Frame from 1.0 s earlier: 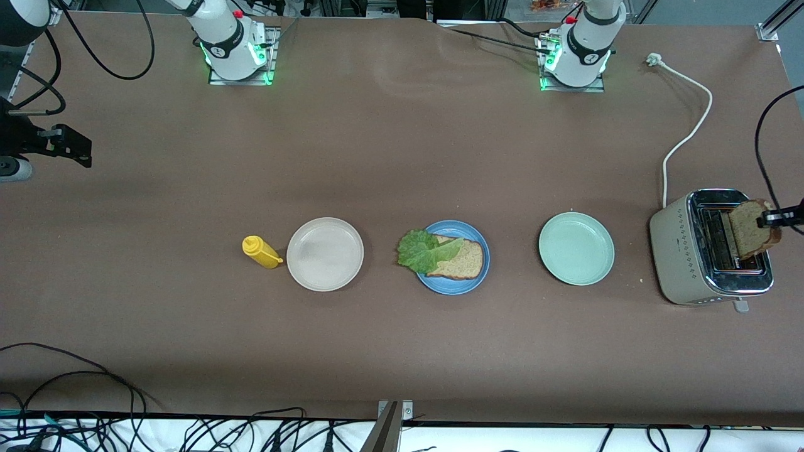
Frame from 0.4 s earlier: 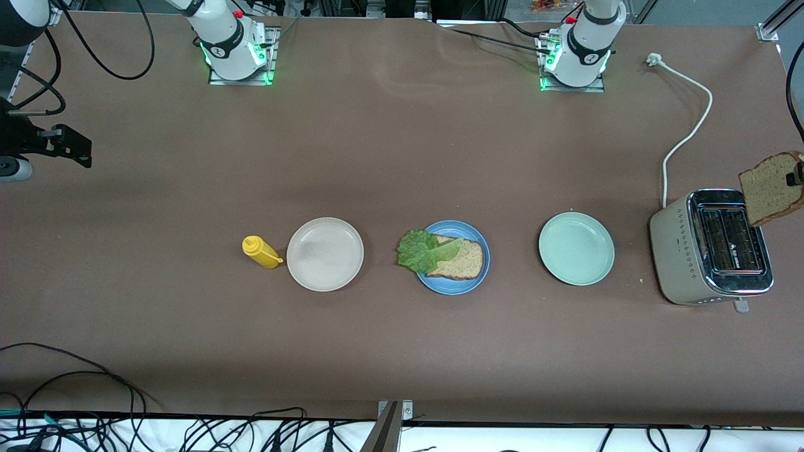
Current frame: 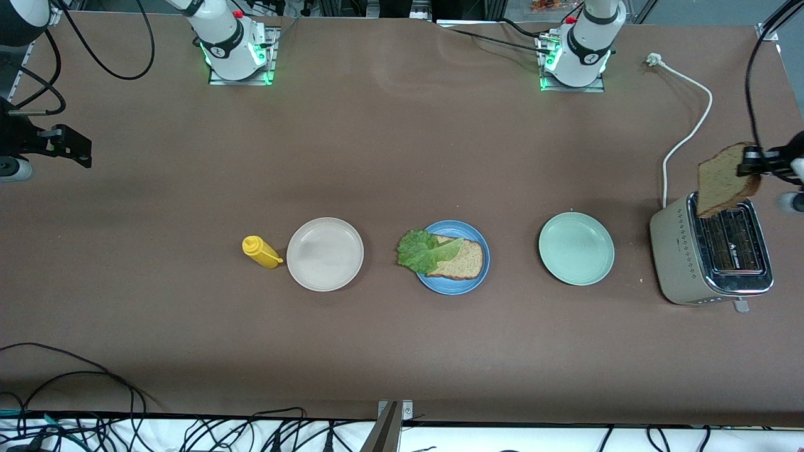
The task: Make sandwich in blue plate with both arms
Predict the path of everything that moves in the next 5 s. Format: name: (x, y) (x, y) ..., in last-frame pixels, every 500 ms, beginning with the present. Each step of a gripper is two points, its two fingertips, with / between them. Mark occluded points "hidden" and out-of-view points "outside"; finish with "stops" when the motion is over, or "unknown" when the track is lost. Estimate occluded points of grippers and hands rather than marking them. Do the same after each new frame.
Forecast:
brown bread slice: (726, 180) (646, 178) (586, 181) (533, 196) (489, 228) (453, 250) (446, 248) (450, 250) stops
robot's left gripper: (740, 170)/(746, 170) (660, 170)/(664, 172) (594, 174)/(598, 176) (540, 193)/(542, 194) (491, 231)/(493, 232) (467, 250)/(469, 251) (461, 247)/(463, 248) (469, 250)/(474, 254) (484, 248)/(499, 258) (496, 246)/(514, 260) (513, 247)/(537, 261)

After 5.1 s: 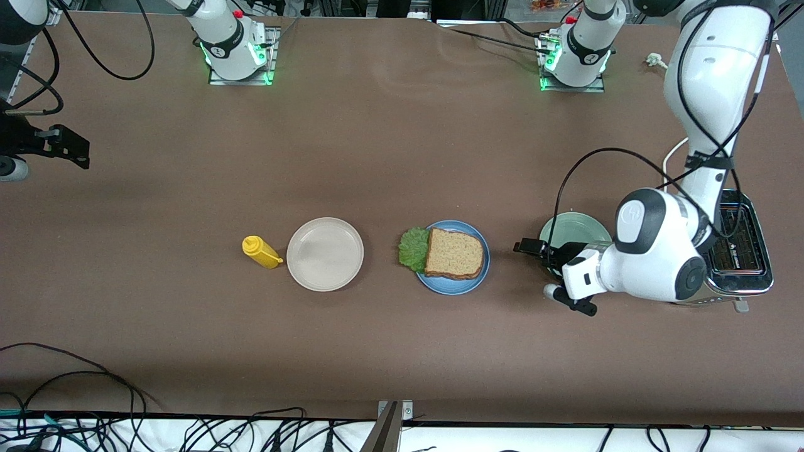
robot's left gripper: (516, 246)/(541, 261) (553, 242)/(585, 259) (592, 225)/(632, 245) (621, 178)/(668, 198) (653, 172)/(704, 187) (673, 167)/(729, 180) (672, 141)/(725, 150) (670, 138)/(723, 145) (682, 139)/(734, 144) stops
robot's right gripper: (25, 167)/(84, 164) (20, 166)/(80, 163) (33, 166)/(93, 161) (47, 168)/(104, 162) (59, 168)/(110, 162) (56, 168)/(109, 162) (55, 168)/(110, 162) (60, 169)/(115, 162) (60, 169)/(115, 162) (62, 168)/(117, 160) (69, 166)/(122, 158)

